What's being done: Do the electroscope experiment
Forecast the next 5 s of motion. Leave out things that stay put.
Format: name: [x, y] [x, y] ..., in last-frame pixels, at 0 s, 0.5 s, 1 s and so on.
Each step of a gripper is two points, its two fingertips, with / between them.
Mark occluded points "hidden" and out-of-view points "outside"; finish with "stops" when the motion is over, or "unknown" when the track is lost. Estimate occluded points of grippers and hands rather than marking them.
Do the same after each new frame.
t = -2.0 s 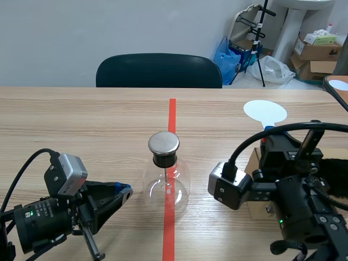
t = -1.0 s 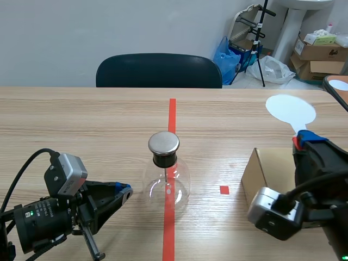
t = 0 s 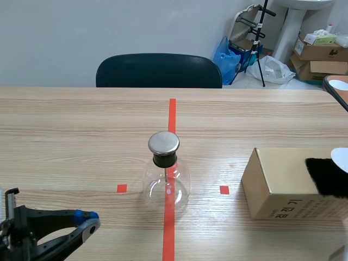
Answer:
white round plastic paddle: [347, 162] [347, 165] [346, 182] [335, 188] [324, 194] [344, 185] hidden [318, 189] hidden [347, 178] [347, 182]
robot's left gripper: [99, 221]/[99, 221] [45, 188]/outside [22, 191]/outside [22, 192]/outside [22, 192]/outside [22, 192]/outside [23, 192]/outside stops
robot's right gripper: outside outside outside [342, 235]/[342, 234] [336, 235]/[336, 235] outside outside [334, 228]/[334, 227] [323, 230]/[324, 229] [334, 229]/[335, 228] outside

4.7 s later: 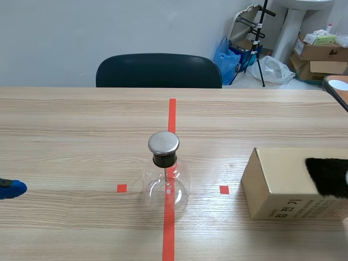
white round plastic paddle: [347, 178] [347, 184] [334, 187] [321, 187] hidden hidden [346, 184] [347, 178] [347, 175] [342, 138] [312, 116]
robot's left gripper: [24, 194]/outside [24, 194]/outside [23, 192]/outside [23, 192]/outside [23, 192]/outside [23, 192]/outside [23, 192]/outside [23, 192]/outside [23, 192]/outside [23, 193]/outside [42, 229]/[42, 232]
robot's right gripper: outside outside [347, 225]/[347, 224] [337, 225]/[338, 224] outside outside outside outside outside outside [325, 129]/[326, 129]

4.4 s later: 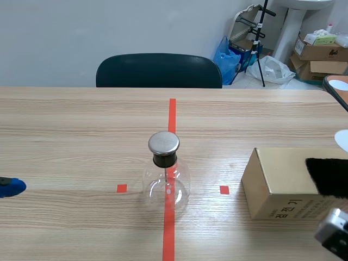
white round plastic paddle: [347, 142] [318, 120] [289, 98] [251, 95] [234, 112] stops
robot's left gripper: [23, 192]/outside [38, 219]/[41, 254] [69, 207]/[69, 207] [104, 197]/[104, 197] [125, 199]/[125, 199] [127, 197]/[127, 197] [127, 197]/[127, 197] [127, 194]/[127, 194] stops
robot's right gripper: outside [337, 133]/[338, 132] [291, 115]/[291, 114] [253, 122]/[253, 121] [235, 137]/[236, 136] stops

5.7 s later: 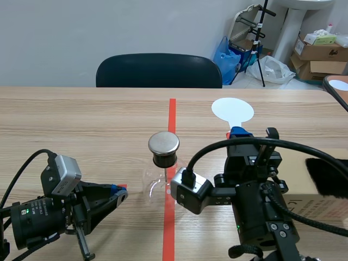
white round plastic paddle: [233, 113] [233, 113] [214, 120] [182, 126] [161, 134] [159, 143] [168, 139] [197, 129] [242, 127] [233, 128] [182, 134]
robot's right gripper: [235, 137]/[235, 136] [235, 137]/[235, 136] [225, 146]/[225, 146] [187, 155]/[187, 154] [172, 163]/[172, 162] [171, 171]/[171, 170] [171, 171]/[171, 170] [206, 155]/[206, 154] [245, 152]/[245, 151] [239, 152]/[239, 152] [190, 161]/[190, 160]

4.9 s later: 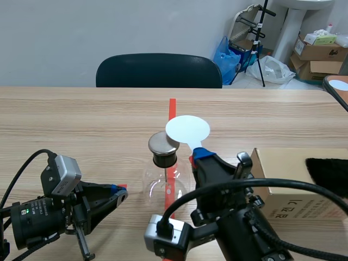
white round plastic paddle: [189, 132] [158, 141] [157, 143] [157, 143] [172, 137] [240, 127] [259, 128] stops
robot's right gripper: [198, 158]/[198, 158] [171, 170]/[171, 169] [169, 172]/[169, 171] [169, 172]/[169, 171] [183, 165]/[183, 164] [248, 153]/[249, 152] [257, 153]/[258, 153] stops

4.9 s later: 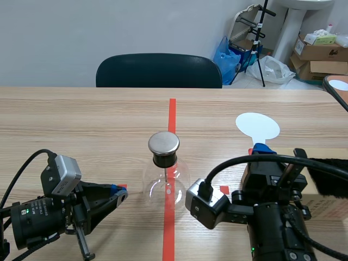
white round plastic paddle: [258, 128] [258, 128] [258, 128] [258, 128] [257, 128] [216, 130] [174, 137] [165, 139] stops
robot's right gripper: [257, 153]/[257, 152] [257, 153]/[257, 152] [257, 153]/[257, 152] [257, 153]/[257, 152] [257, 153]/[257, 152] [222, 154]/[222, 153] [181, 165]/[182, 164] [177, 167]/[177, 167] stops

